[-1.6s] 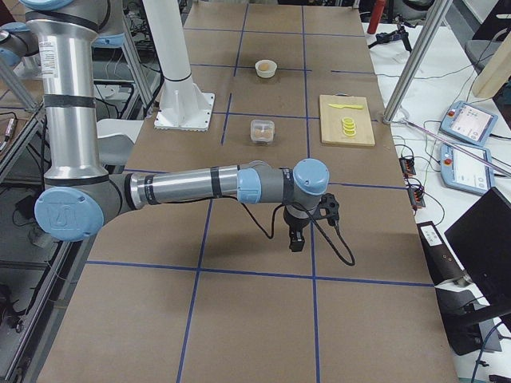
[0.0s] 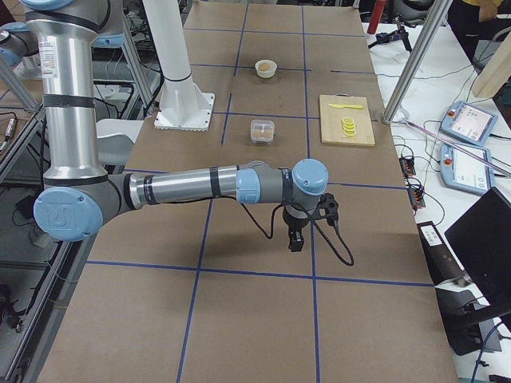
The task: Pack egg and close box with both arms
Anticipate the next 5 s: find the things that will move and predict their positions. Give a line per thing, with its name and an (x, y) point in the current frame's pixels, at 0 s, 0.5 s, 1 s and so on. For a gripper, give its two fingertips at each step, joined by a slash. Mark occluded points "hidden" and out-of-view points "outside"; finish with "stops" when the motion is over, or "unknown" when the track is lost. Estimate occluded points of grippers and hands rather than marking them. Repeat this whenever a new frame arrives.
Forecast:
brown egg: (264, 67) (264, 67) (264, 67) (264, 67) (264, 67) (264, 67) (264, 67) (264, 67) (265, 66) (267, 62) (270, 58)
robot's left gripper: outside/(294, 3) (300, 0)/(295, 8) (292, 24)/(289, 31) (279, 46)/(280, 55) (270, 54)/(272, 65) (266, 60)/(267, 70) (263, 63)/(264, 73) (262, 65)/(262, 74) (261, 67)/(261, 77) (261, 68)/(262, 75) (268, 58)/(268, 64)

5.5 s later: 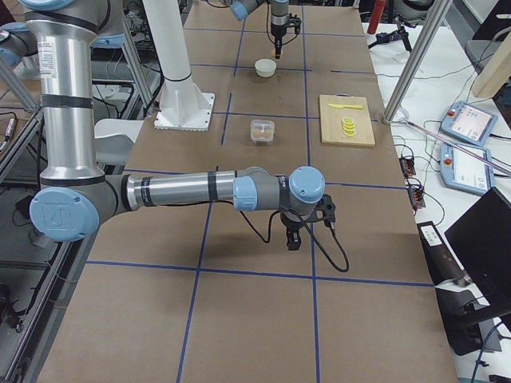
brown egg: (278, 55) (274, 73) (269, 90) (267, 104) (265, 113) (263, 116) (262, 118) (262, 119) (262, 122) (262, 125) (265, 127)
robot's left gripper: (277, 56)/(277, 62) (273, 70)/(271, 74) (270, 93)/(267, 97) (269, 109)/(267, 113) (267, 116)/(264, 120) (265, 119)/(262, 124) (262, 121)/(260, 125) (262, 122)/(259, 126) (263, 122)/(260, 126) (265, 120)/(261, 127) (266, 115)/(261, 123)

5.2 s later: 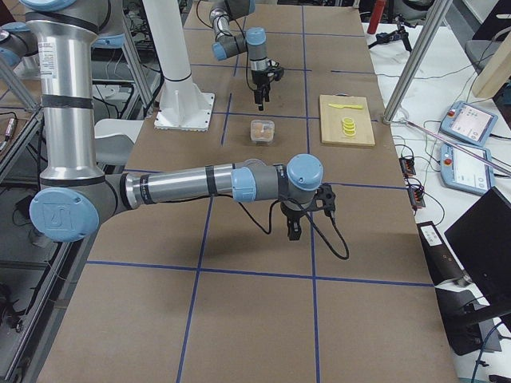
robot's left gripper: (267, 105)/(262, 113) (285, 73)/(280, 81) (302, 40)/(298, 48) (307, 25)/(302, 33) (308, 24)/(303, 33) (310, 20)/(304, 28) (310, 5)/(303, 13) (299, 1)/(294, 8) outside/(290, 4) outside/(288, 5) outside/(287, 5)
robot's right gripper: (287, 210)/(291, 236) (282, 177)/(284, 200) (273, 161)/(273, 163) (264, 140)/(264, 140) (256, 114)/(256, 114) (277, 116)/(276, 120) (293, 155)/(294, 175) (303, 213)/(309, 239) (296, 233)/(302, 261) (296, 229)/(302, 257) (292, 229)/(298, 255)

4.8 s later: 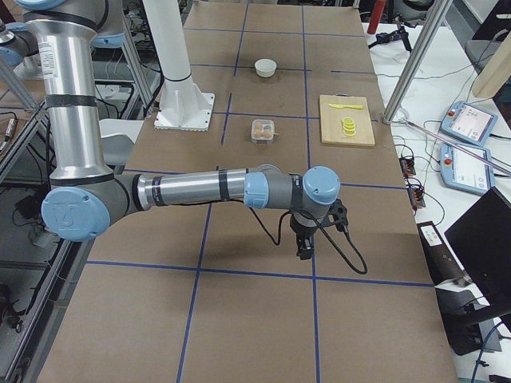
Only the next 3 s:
robot's right gripper: (293, 228)/(300, 255) (289, 230)/(295, 257) (288, 233)/(294, 260) (289, 232)/(295, 259) (289, 233)/(294, 260) (284, 237)/(289, 264) (282, 237)/(287, 264)

